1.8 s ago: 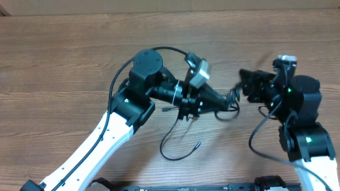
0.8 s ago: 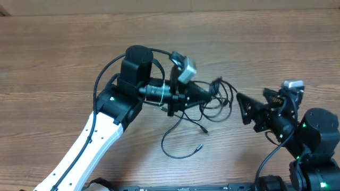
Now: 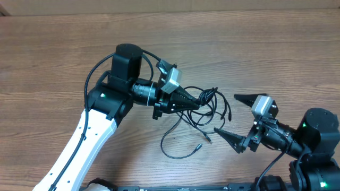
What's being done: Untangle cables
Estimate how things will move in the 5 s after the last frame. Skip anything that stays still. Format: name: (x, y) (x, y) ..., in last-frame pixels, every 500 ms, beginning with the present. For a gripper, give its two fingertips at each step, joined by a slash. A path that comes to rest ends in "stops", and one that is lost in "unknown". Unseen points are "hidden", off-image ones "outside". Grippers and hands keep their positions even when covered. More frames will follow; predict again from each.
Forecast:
tangled black cables: (202, 114) (210, 125) (207, 129) (212, 118) stops
robot's left gripper: (199, 106)/(199, 106) (210, 125)/(210, 126) (211, 123)/(211, 123) (201, 84)/(216, 100) (221, 94)/(225, 100) (218, 95)/(225, 101) (217, 90)/(228, 100) (223, 94)/(223, 94) (221, 93)/(221, 93) (220, 93)/(220, 94) (220, 98)/(220, 98)
robot's right gripper: (216, 127)/(233, 97) (221, 115)/(231, 96) (222, 114)/(223, 114) (235, 100)/(235, 100) (239, 95)/(239, 95) (236, 96)/(236, 96) (235, 95)/(235, 95) (234, 96)/(234, 96) (237, 95)/(237, 95) (233, 104)/(237, 101) (233, 102)/(236, 101)

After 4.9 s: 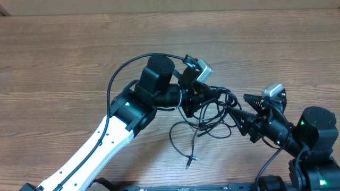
tangled black cables: (210, 117) (208, 111) (206, 107) (207, 113) (206, 116) (203, 110) (207, 116) (208, 116) (208, 114) (210, 115) (208, 116)
robot's left gripper: (219, 95)/(219, 96) (220, 98)/(220, 98) (211, 83)/(211, 83) (220, 98)/(220, 98) (220, 96)/(220, 96) (206, 86)/(206, 86) (221, 105)/(221, 105) (222, 98)/(222, 98) (213, 88)/(214, 88) (219, 97)/(219, 97) (220, 100)/(220, 101)
robot's right gripper: (228, 107)/(242, 97) (229, 106)/(229, 106) (223, 118)/(223, 118) (229, 107)/(249, 95) (229, 112)/(229, 112) (222, 122)/(237, 107) (230, 109)/(249, 98) (228, 113)/(230, 111) (227, 115)/(227, 115) (222, 120)/(245, 100) (232, 111)/(232, 111)

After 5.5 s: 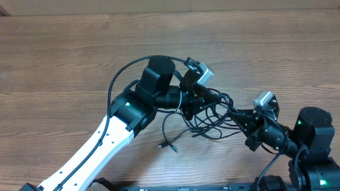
tangled black cables: (208, 116) (208, 115) (205, 114) (202, 113) (202, 112) (202, 112) (205, 114) (207, 115) (206, 113) (206, 111) (206, 110)
robot's left gripper: (221, 101)/(221, 101) (222, 97)/(222, 97) (223, 96)/(223, 96) (208, 89)/(208, 89) (180, 78)/(181, 78) (212, 93)/(213, 93) (215, 98)/(215, 98) (220, 96)/(220, 96) (220, 94)/(220, 94) (215, 84)/(215, 84) (213, 81)/(213, 81)
robot's right gripper: (229, 112)/(229, 112) (220, 122)/(231, 108) (221, 113)/(222, 112) (221, 114)/(221, 114) (222, 117)/(222, 117) (228, 103)/(245, 95) (225, 111)/(238, 97) (222, 115)/(226, 108) (224, 114)/(224, 114) (225, 114)/(225, 114) (223, 119)/(236, 105)

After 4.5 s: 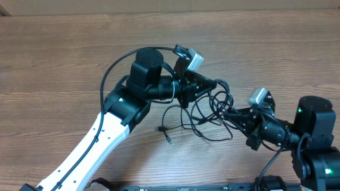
robot's left gripper: (215, 84)/(215, 84) (213, 81)/(213, 81) (217, 94)/(217, 94) (227, 101)/(227, 102) (228, 103)/(230, 112) (227, 96)/(227, 96) (221, 83)/(221, 83) (222, 85)/(222, 85) (222, 92)/(222, 92) (228, 96)/(228, 96) (229, 93)/(229, 93)
robot's right gripper: (225, 114)/(225, 114) (223, 119)/(236, 105) (228, 110)/(233, 104) (228, 109)/(228, 109) (229, 108)/(229, 108) (226, 111)/(226, 111) (222, 124)/(222, 124) (227, 116)/(252, 103) (230, 101)/(256, 90) (235, 106)/(263, 98) (224, 115)/(248, 98)

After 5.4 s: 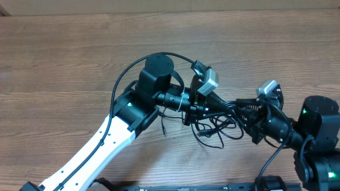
tangled black cables: (212, 121) (231, 110) (236, 105) (234, 103) (231, 104) (228, 104) (223, 105) (221, 103) (219, 102) (216, 99) (213, 100)
robot's left gripper: (232, 112)/(232, 112) (228, 99)/(236, 124) (229, 106)/(248, 131) (234, 96)/(255, 122) (234, 110)/(254, 136) (243, 104)/(264, 132) (219, 93)/(249, 109) (205, 87)/(236, 96) (187, 77)/(219, 81) (171, 77)/(200, 80) (194, 75)/(199, 77)
robot's right gripper: (229, 108)/(236, 101) (260, 97)/(260, 97) (268, 95)/(268, 95) (261, 93)/(261, 93) (258, 89)/(258, 89) (257, 88)/(257, 88) (249, 88)/(249, 88) (248, 88)/(248, 88) (248, 92)/(248, 92) (239, 92)/(239, 92) (237, 93)/(237, 93)

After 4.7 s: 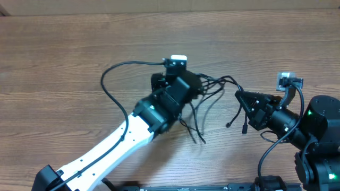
tangled black cables: (212, 98) (214, 102) (214, 101) (214, 100) (209, 100) (205, 101) (210, 99) (211, 99) (212, 97) (205, 88) (207, 94)
robot's left gripper: (164, 75)/(192, 76) (212, 86)/(212, 86) (216, 87)/(216, 87) (227, 88)/(227, 88) (230, 90)/(230, 90) (214, 82)/(214, 82) (230, 85)/(230, 85) (235, 91)/(235, 91) (240, 88)/(240, 88) (226, 75)/(226, 76) (228, 90)/(228, 90)
robot's right gripper: (237, 93)/(237, 93) (241, 93)/(241, 93) (248, 95)/(273, 104) (238, 95)/(261, 103) (233, 93)/(255, 103) (232, 95)/(251, 108) (231, 87)/(245, 104) (231, 80)/(245, 98) (230, 84)/(242, 97) (231, 76)/(241, 92) (225, 80)/(233, 90)

